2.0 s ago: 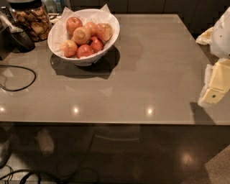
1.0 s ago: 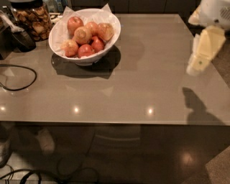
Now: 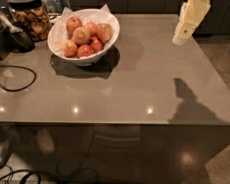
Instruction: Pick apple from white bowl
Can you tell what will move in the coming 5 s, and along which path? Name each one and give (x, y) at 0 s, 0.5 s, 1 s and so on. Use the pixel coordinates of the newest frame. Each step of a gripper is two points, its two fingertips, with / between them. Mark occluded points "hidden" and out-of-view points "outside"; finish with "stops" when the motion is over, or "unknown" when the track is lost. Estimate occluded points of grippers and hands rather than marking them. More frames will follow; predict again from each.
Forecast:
robot gripper: (178, 42)/(176, 0) (153, 27)/(148, 0) (141, 12)/(134, 0) (132, 14)/(127, 0) (118, 15)/(115, 0) (112, 17)/(110, 0) (105, 18)/(105, 0) (103, 23)/(103, 1) (102, 27)/(103, 2) (102, 30)/(103, 5) (103, 31)/(105, 8)

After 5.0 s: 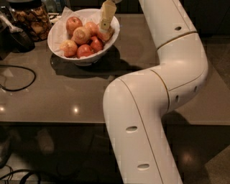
robot gripper: (103, 31)/(105, 8) (104, 34)/(106, 11) (101, 36)/(103, 14) (100, 37)/(103, 15) (100, 38)/(102, 17) (101, 40)/(103, 19) (102, 41)/(104, 22) (103, 42)/(105, 23) (102, 43)/(104, 24) stops

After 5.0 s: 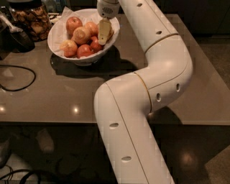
red-yellow apple: (105, 32) (105, 32) (105, 32) (105, 32) (105, 32) (105, 33) (105, 33) (103, 32) (102, 28) (101, 23) (100, 19)
robot gripper: (102, 43)/(103, 26) (102, 44)/(104, 26) (103, 45)/(104, 27) (103, 44)/(104, 28) (103, 44)/(104, 29) (103, 44)/(105, 30) (103, 45)/(105, 30) (102, 42)/(103, 27) (101, 39)/(102, 24) (99, 34)/(101, 19) (98, 29)/(100, 15)

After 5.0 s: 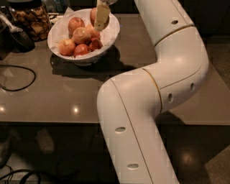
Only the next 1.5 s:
red-yellow apple: (100, 19) (97, 11) (95, 6) (95, 4)
robot gripper: (98, 29)/(100, 15) (96, 23)/(98, 8) (96, 19)/(96, 2) (96, 17)/(96, 0)

